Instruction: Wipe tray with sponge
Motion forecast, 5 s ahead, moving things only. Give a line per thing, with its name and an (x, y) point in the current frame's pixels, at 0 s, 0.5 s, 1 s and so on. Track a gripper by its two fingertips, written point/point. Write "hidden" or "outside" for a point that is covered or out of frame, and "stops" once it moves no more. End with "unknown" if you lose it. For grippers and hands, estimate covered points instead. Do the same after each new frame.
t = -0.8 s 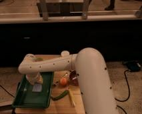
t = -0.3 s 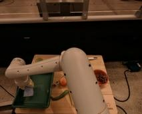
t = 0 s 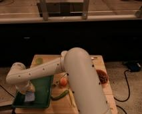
blue sponge: (30, 96) (39, 100) (42, 92) (35, 90) stops
robot's right gripper: (28, 97)/(27, 97) (38, 98)/(37, 98) (39, 91)/(38, 91) (31, 90)/(30, 90) stops

